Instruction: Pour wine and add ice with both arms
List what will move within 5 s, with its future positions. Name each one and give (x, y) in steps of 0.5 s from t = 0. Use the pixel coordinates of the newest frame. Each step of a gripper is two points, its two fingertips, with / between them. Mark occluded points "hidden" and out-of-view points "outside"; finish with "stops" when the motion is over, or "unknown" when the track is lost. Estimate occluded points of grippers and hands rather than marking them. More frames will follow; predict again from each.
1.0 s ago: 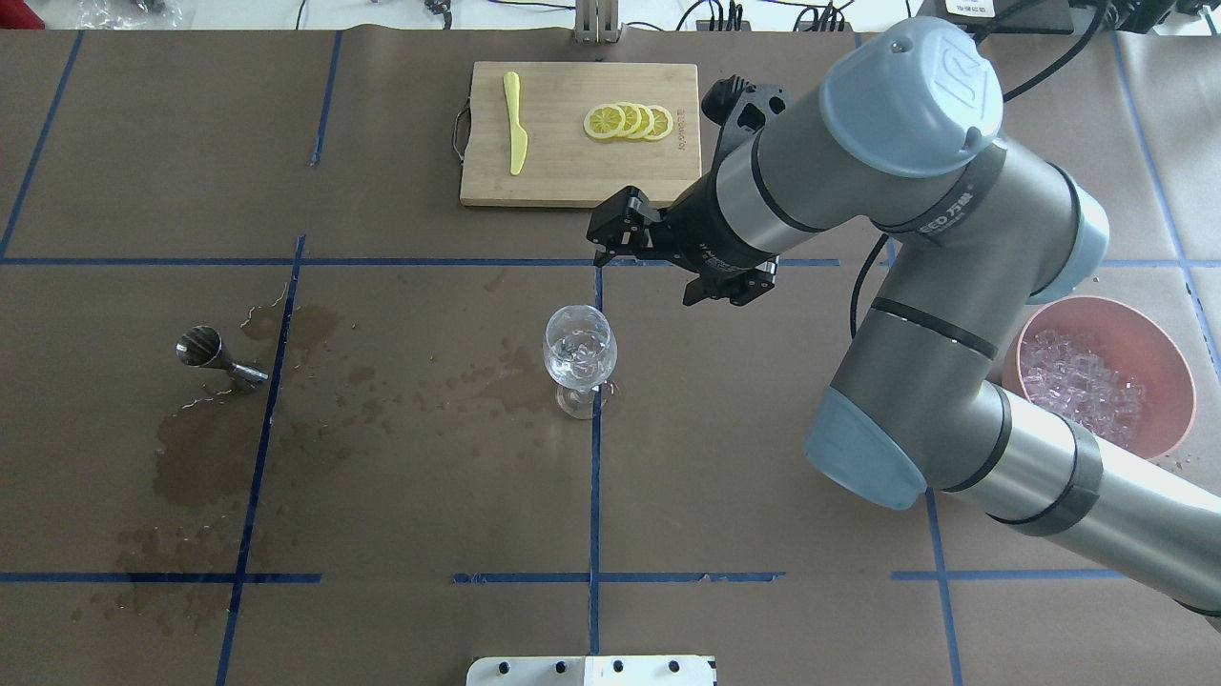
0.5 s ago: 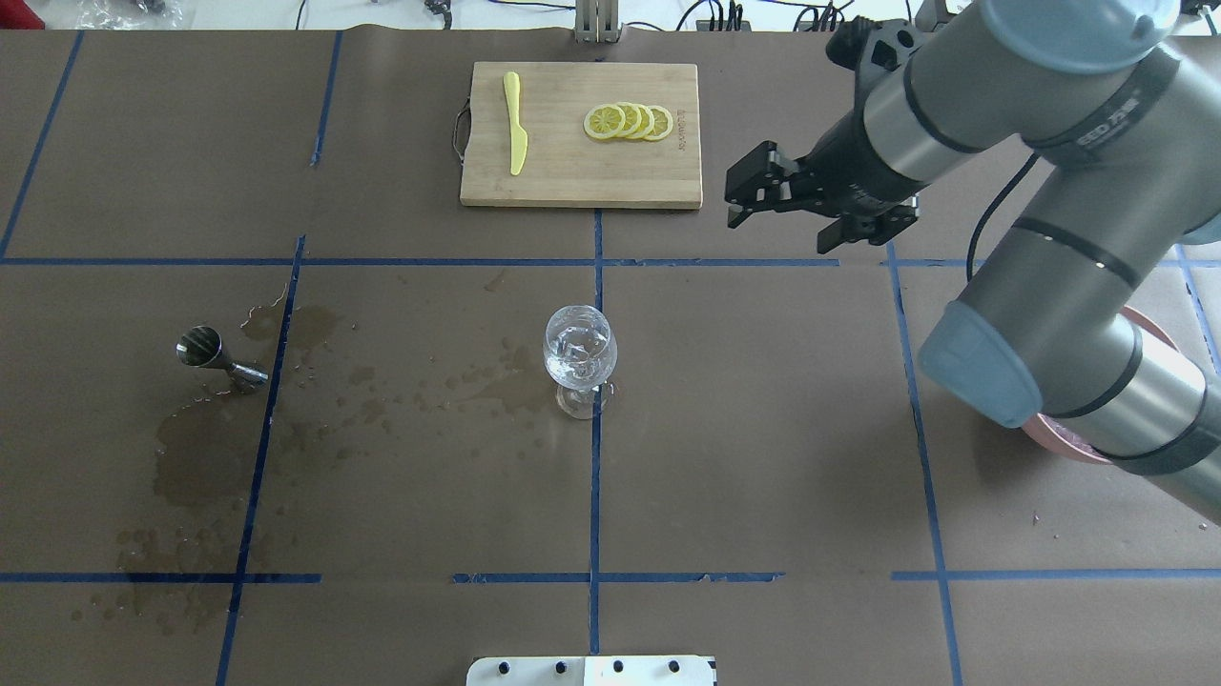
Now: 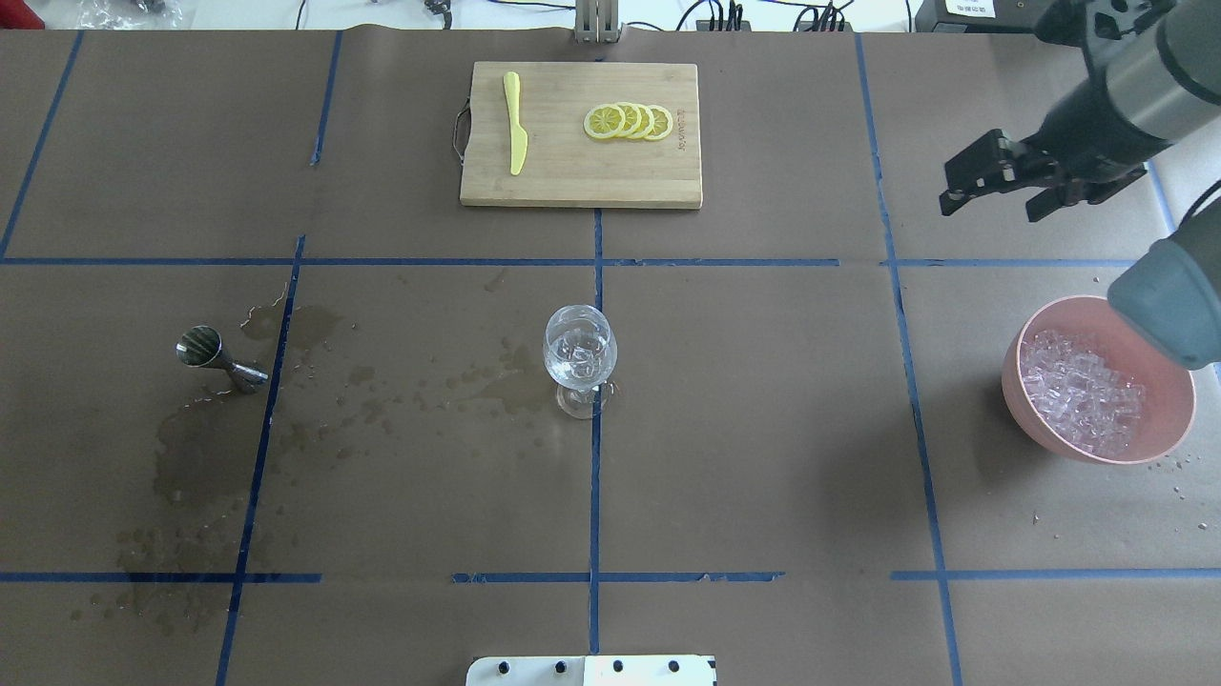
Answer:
robot's right gripper: (948, 209)/(1027, 214) (1168, 229)/outside outside outside outside stops

